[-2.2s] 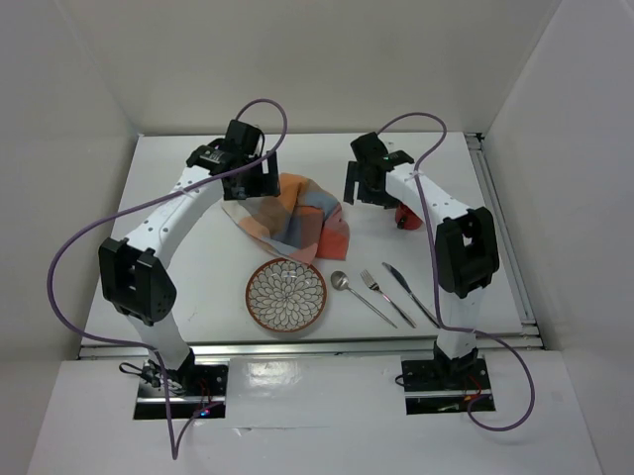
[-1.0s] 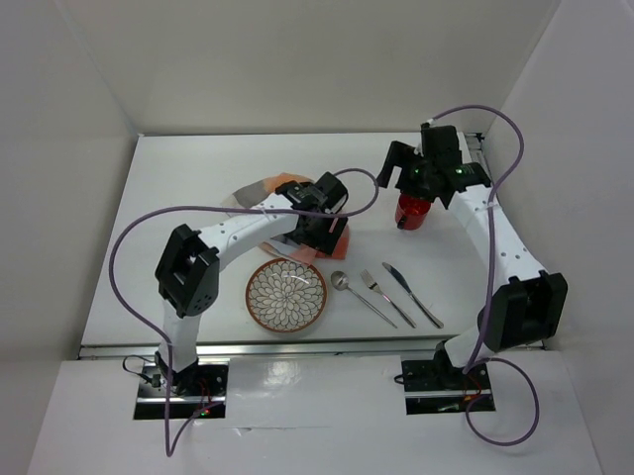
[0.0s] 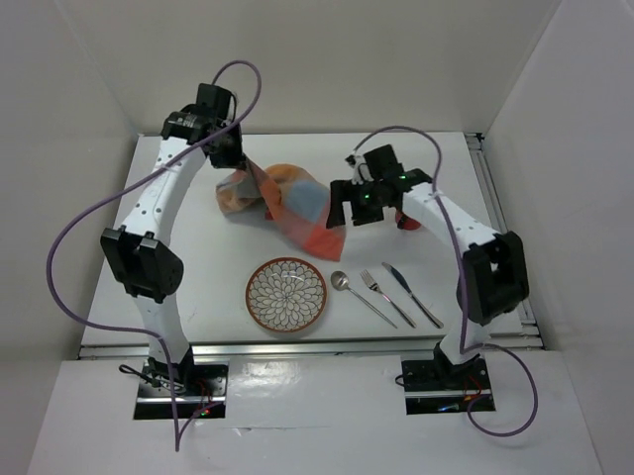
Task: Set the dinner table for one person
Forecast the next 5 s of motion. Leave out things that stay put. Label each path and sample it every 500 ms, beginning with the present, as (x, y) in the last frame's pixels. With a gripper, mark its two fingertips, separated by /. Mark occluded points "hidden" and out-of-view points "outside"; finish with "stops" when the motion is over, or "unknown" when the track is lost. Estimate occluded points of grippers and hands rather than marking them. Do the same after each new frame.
checkered cloth placemat: (283, 206) (281, 203) (280, 200) (278, 192) (275, 187) (270, 183) (271, 183) (274, 180) (266, 177) (271, 179) (296, 185)
robot's left gripper: (241, 166)/(241, 166) (237, 160)/(238, 160) (249, 155)/(249, 154) (251, 147)/(251, 147) (244, 141)/(244, 141) (244, 143)/(244, 143) (244, 141)/(244, 141) (237, 138)/(238, 138) (182, 101)/(182, 101) (202, 112)/(202, 112) (205, 160)/(229, 145)
robot's right gripper: (328, 225)/(355, 222) (316, 240)/(343, 231) (285, 244)/(312, 229) (294, 238)/(316, 229) (327, 224)/(338, 222) (333, 224)/(341, 223) (336, 234)/(345, 233) (353, 216)/(353, 216) (373, 116)/(373, 116) (365, 129)/(365, 129) (357, 148)/(384, 148)

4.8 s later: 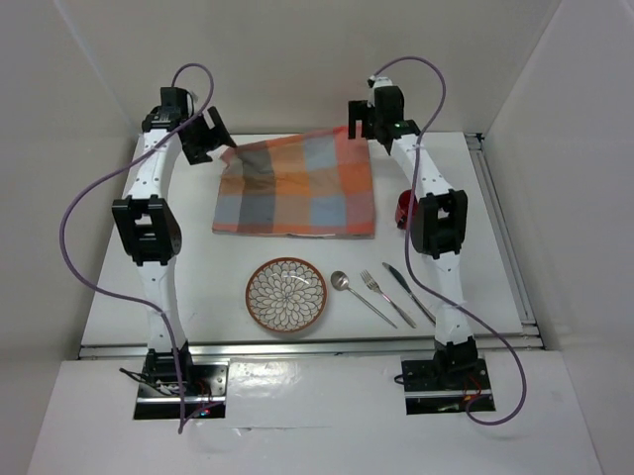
checkered cloth placemat: (296, 185) (295, 186) (295, 186) (301, 205) (306, 218) stops
red mug: (412, 209) (412, 209) (412, 209) (412, 209) (412, 209) (412, 209) (412, 209) (409, 207) (388, 165) (365, 173) (367, 177)
robot's left gripper: (209, 157)/(234, 142) (227, 178)/(229, 178) (232, 217)/(232, 217) (237, 241)/(237, 241) (236, 258)/(237, 258) (229, 205)/(256, 196) (256, 210)/(283, 206) (260, 210)/(284, 207) (251, 218)/(276, 214) (230, 276)/(261, 269) (235, 305)/(263, 295)
robot's right gripper: (350, 129)/(378, 127) (353, 173)/(357, 173) (353, 207)/(353, 207) (365, 233)/(366, 233) (369, 246)/(370, 246) (398, 175)/(423, 186) (420, 200)/(441, 213) (430, 216)/(432, 217) (399, 159)/(402, 160) (380, 175)/(383, 176) (364, 167)/(390, 176)

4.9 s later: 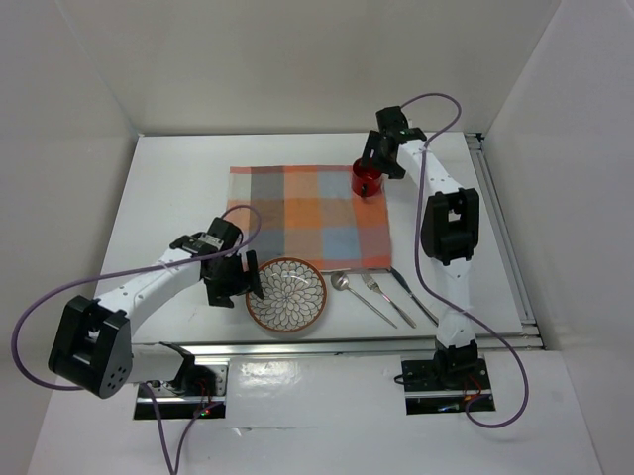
flower-patterned plate: (286, 295) (290, 293) (281, 254) (296, 219) (308, 214) (311, 215) (310, 216) (310, 217) (309, 217) (307, 217) (303, 216)
robot's left gripper: (231, 305)/(262, 295) (257, 300)/(259, 298) (247, 258)/(248, 258) (267, 221)/(268, 221) (281, 222)/(281, 221) (279, 223)/(288, 219) (254, 220)/(276, 213) (238, 243)/(257, 235) (229, 242)/(246, 233) (224, 239)/(242, 230) (220, 236)/(237, 227)
robot's right gripper: (366, 168)/(390, 176) (376, 150)/(404, 161) (393, 171)/(423, 182) (398, 200)/(428, 210) (390, 233)/(417, 242) (365, 262)/(388, 264) (356, 269)/(380, 269) (355, 271)/(379, 270) (350, 276)/(374, 276) (352, 279)/(376, 280) (374, 244)/(395, 252)

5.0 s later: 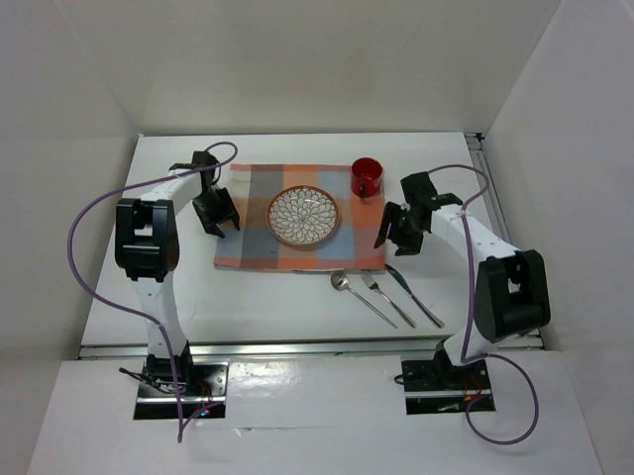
metal spoon: (362, 298) (362, 298) (362, 298) (362, 298) (361, 298) (359, 300) (356, 299) (348, 287) (353, 244) (355, 226) (355, 228)
robot's left gripper: (220, 236)/(237, 227) (217, 239)/(234, 230) (220, 252)/(239, 244) (219, 260)/(238, 252) (217, 249)/(236, 241) (215, 240)/(234, 231) (215, 224)/(234, 215) (212, 225)/(230, 215) (209, 235)/(227, 225) stops
robot's right gripper: (376, 245)/(397, 253) (378, 249)/(386, 252) (387, 237)/(398, 241) (353, 283)/(370, 283) (349, 297)/(367, 296) (354, 301)/(366, 299) (358, 302)/(358, 301) (347, 287)/(347, 287) (356, 233)/(356, 233) (357, 225)/(357, 225) (353, 226)/(360, 227)

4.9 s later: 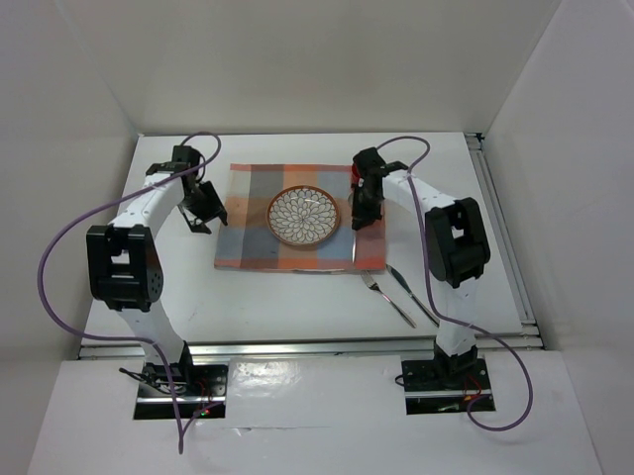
metal fork: (387, 298) (387, 298) (387, 298) (387, 298) (387, 298) (387, 298) (387, 298) (383, 301) (373, 305) (353, 306) (336, 298)
robot's left gripper: (207, 232)/(225, 222) (205, 231)/(223, 220) (204, 229)/(222, 219) (204, 226)/(223, 216) (204, 223)/(222, 213) stops
robot's right gripper: (355, 226)/(358, 227) (355, 228)/(365, 229) (364, 270)/(389, 273) (365, 292)/(385, 294) (370, 303)/(378, 302) (363, 293)/(388, 292) (363, 291)/(386, 290) (352, 295)/(374, 294) (349, 300)/(369, 297) (331, 295)/(338, 294) (314, 287)/(334, 281)

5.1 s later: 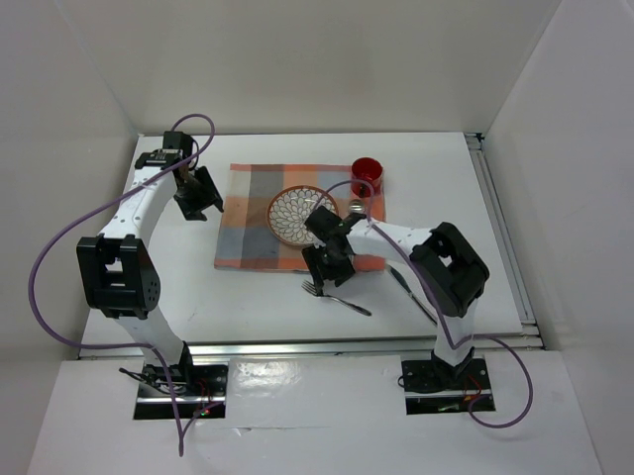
metal fork: (336, 298) (336, 298) (346, 288) (342, 261) (310, 239) (277, 218) (254, 209) (248, 216) stops
robot's left gripper: (203, 219)/(221, 208) (204, 218)/(223, 208) (204, 218)/(223, 208) (206, 216)/(224, 205) (205, 216)/(223, 206) (199, 215)/(217, 204) (187, 202)/(206, 188) (186, 204)/(206, 191) (186, 204)/(206, 191) (191, 203)/(211, 190) (193, 203)/(212, 190)
robot's right gripper: (317, 290)/(337, 284) (324, 298)/(339, 291) (336, 294)/(336, 294) (357, 234)/(357, 234) (365, 224)/(365, 224) (295, 197)/(295, 197) (255, 208)/(255, 208) (241, 202)/(251, 206) (263, 204)/(274, 206) (379, 261)/(403, 272) (390, 280)/(412, 293)

